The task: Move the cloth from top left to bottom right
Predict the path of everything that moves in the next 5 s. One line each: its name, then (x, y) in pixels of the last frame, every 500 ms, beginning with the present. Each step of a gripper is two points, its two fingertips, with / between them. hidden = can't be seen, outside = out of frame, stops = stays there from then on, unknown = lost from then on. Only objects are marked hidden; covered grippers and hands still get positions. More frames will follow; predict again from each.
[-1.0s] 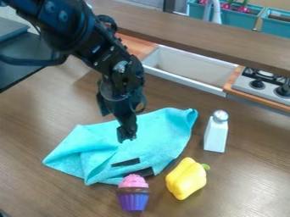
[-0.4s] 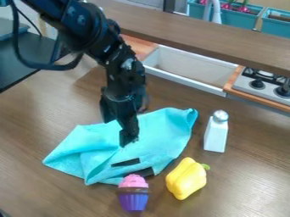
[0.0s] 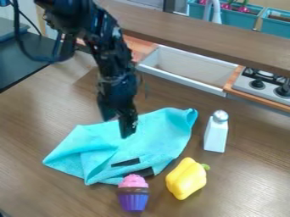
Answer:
turquoise cloth: (124, 146) (124, 146) (124, 146) (124, 144) (126, 132) (125, 117) (124, 104) (120, 103) (114, 117) (110, 134) (107, 147)
black robot gripper: (107, 120)/(125, 137) (112, 130)/(128, 148) (114, 136)/(130, 154) (113, 130)/(129, 145) (114, 120)/(131, 133) (114, 109)/(132, 120) (113, 97)/(131, 107) (109, 96)/(127, 106) (103, 108)/(120, 120) (99, 121)/(114, 137) (96, 131)/(109, 149)

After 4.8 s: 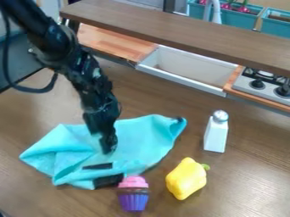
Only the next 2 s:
turquoise cloth: (106, 151) (110, 142) (113, 129) (113, 111) (111, 104)
black robot gripper: (94, 134)/(107, 153) (99, 126)/(112, 143) (102, 115)/(117, 130) (102, 101)/(118, 113) (101, 96)/(117, 106)

